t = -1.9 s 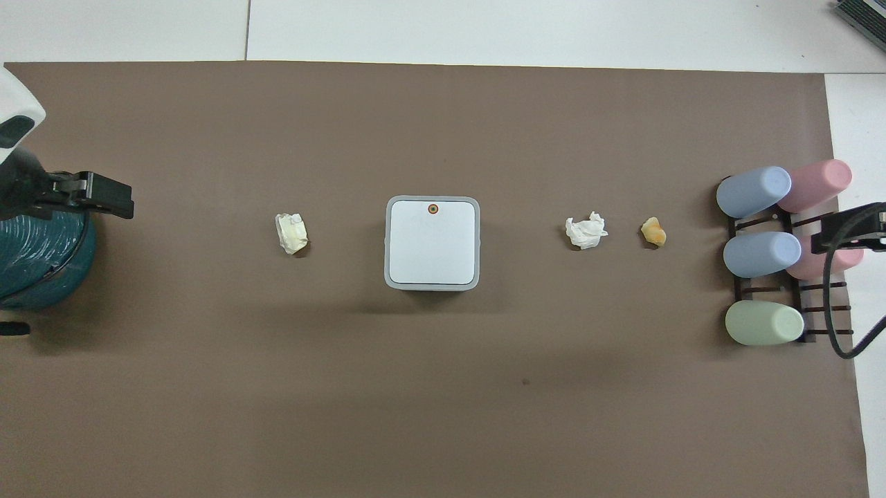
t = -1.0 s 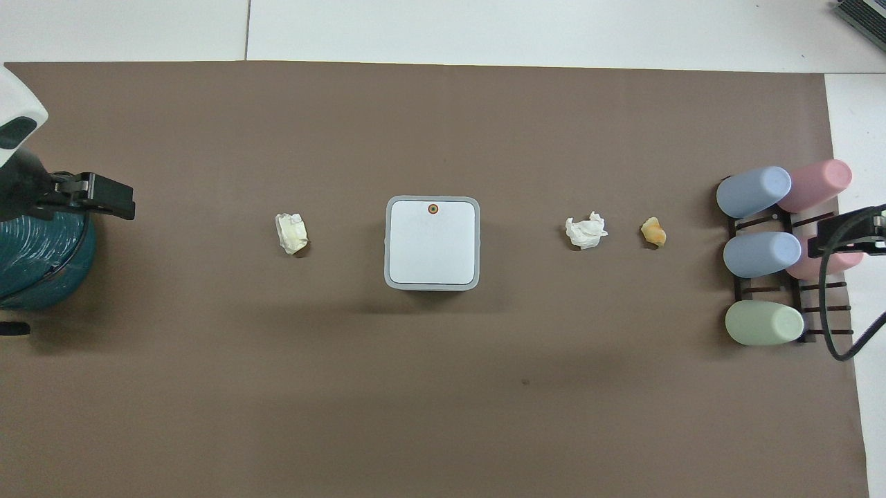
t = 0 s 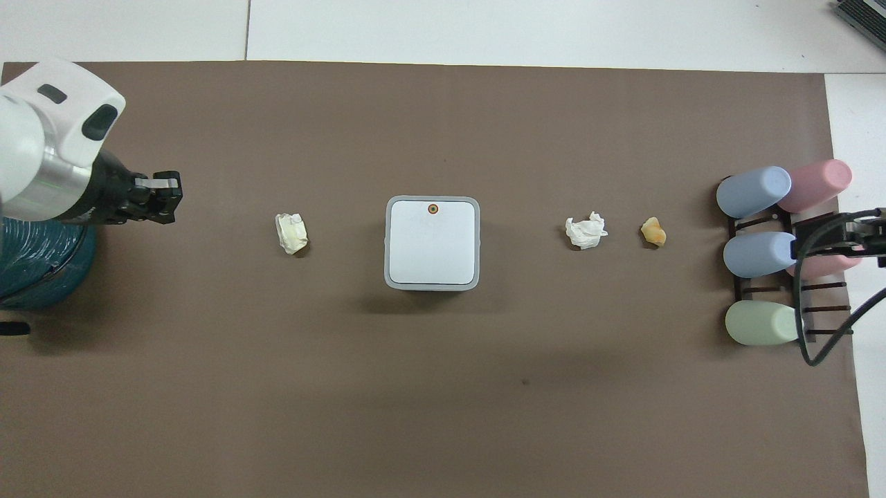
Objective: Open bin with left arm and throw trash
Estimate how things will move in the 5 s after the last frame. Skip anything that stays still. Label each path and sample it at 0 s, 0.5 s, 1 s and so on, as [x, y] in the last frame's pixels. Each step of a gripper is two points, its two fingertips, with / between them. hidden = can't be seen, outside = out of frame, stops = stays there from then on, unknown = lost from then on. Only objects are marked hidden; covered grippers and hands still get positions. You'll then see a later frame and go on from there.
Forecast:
white bin lid: [432, 242] [432, 242] [432, 242] [432, 242] [432, 242] [432, 242] [432, 242] [432, 242] [432, 242] [432, 243] [432, 270]
small yellow scrap: [653, 232] [653, 232] [653, 232] [653, 232] [653, 232] [654, 232] [655, 229] [657, 224] [653, 212] [656, 210] [573, 218]
robot's left gripper: [165, 213]/[165, 213] [262, 216]/[261, 216] [354, 211]/[354, 212] [383, 210]/[383, 210] [404, 218]/[404, 218] [424, 220]/[424, 220] [434, 221]/[433, 222] [439, 223]/[438, 223] [438, 223]/[438, 223] [425, 218]/[424, 219] [351, 191]/[351, 191]
robot's right gripper: [880, 257]/[798, 250] [874, 257]/[794, 250] [808, 234]/[738, 231] [711, 209]/[653, 212] [681, 197]/[631, 209] [670, 218]/[633, 236] [668, 223]/[641, 236] [655, 226]/[651, 228] [654, 207]/[650, 208] [654, 210]/[650, 211] [571, 209]/[567, 208]

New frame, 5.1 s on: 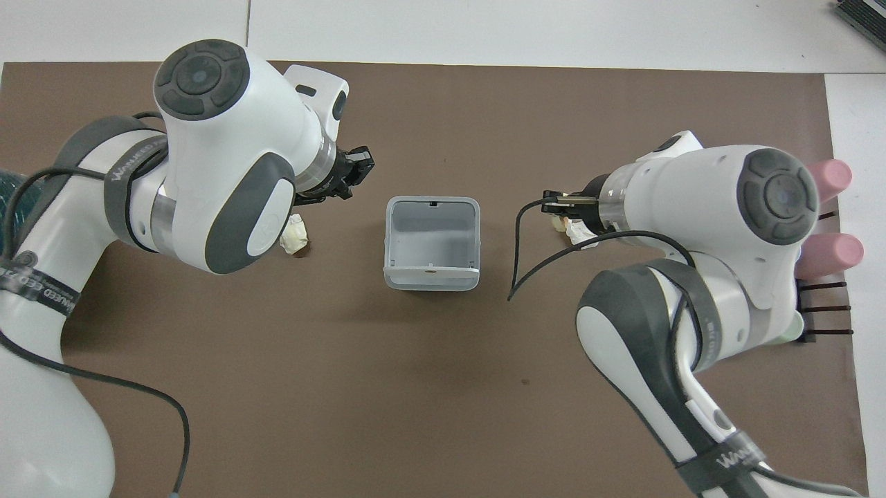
small yellow scrap: [561, 219] [463, 219] [453, 232] hidden hidden hidden [410, 232] [410, 232] hidden hidden [410, 232]
cream paper wad: [291, 232] [291, 232] [291, 232] [291, 232] [295, 235] [296, 232] [296, 211] [354, 209] [423, 238] [433, 249] [433, 259]
robot's left gripper: [344, 189]/[343, 189] [310, 185]/[281, 195] [310, 207]/[266, 217] [303, 217]/[263, 223] [292, 224]/[282, 225] [287, 222]/[286, 222] [282, 198]/[281, 198] [333, 188]/[331, 188] [416, 227]/[415, 228] [432, 239]/[417, 242] [422, 215]/[378, 227]
robot's right gripper: [558, 208]/[554, 208] [465, 211]/[461, 210] [453, 230]/[431, 223] [463, 235]/[414, 218] [446, 236]/[397, 217] [446, 235]/[397, 217] [428, 232]/[407, 224] [482, 194]/[454, 186] [581, 178]/[545, 181] [601, 214]/[557, 220] [612, 231]/[572, 236]

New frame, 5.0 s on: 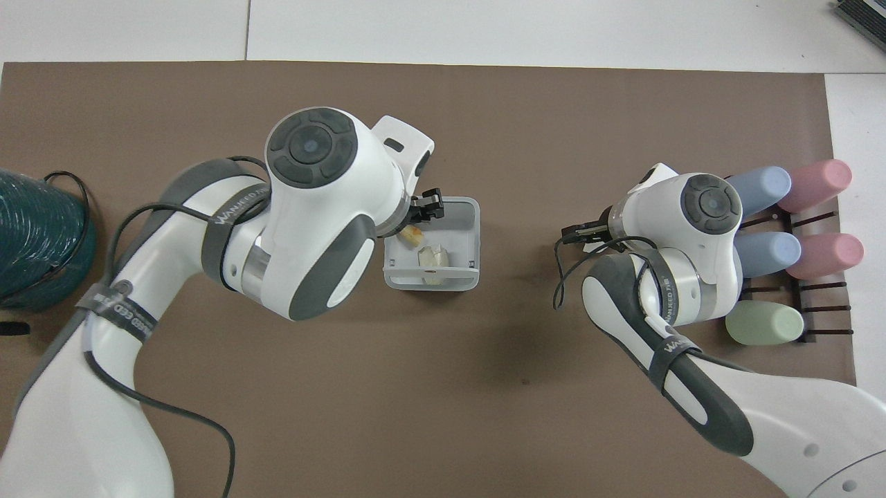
crumpled white tissue: [598, 242] [597, 245] [599, 217] [528, 198] [432, 233] [433, 242] stops
robot's left gripper: [423, 216]/[379, 228] [276, 184]/[229, 193] [162, 186]/[108, 191] [161, 227]/[103, 230] [170, 214]/[96, 217] [166, 214]/[93, 213] [147, 212]/[73, 213] [141, 211]/[67, 213] [142, 211]/[68, 213] [146, 210]/[72, 211] [140, 209]/[65, 210]
robot's right gripper: [612, 231]/[572, 236] [596, 234]/[589, 235] [600, 202]/[595, 202] [521, 175]/[517, 175] [437, 213]/[433, 212] [446, 221]/[426, 218] [479, 210]/[426, 203] [646, 167]/[585, 159] [813, 214]/[738, 209] [866, 255]/[785, 246] [855, 256]/[774, 248]

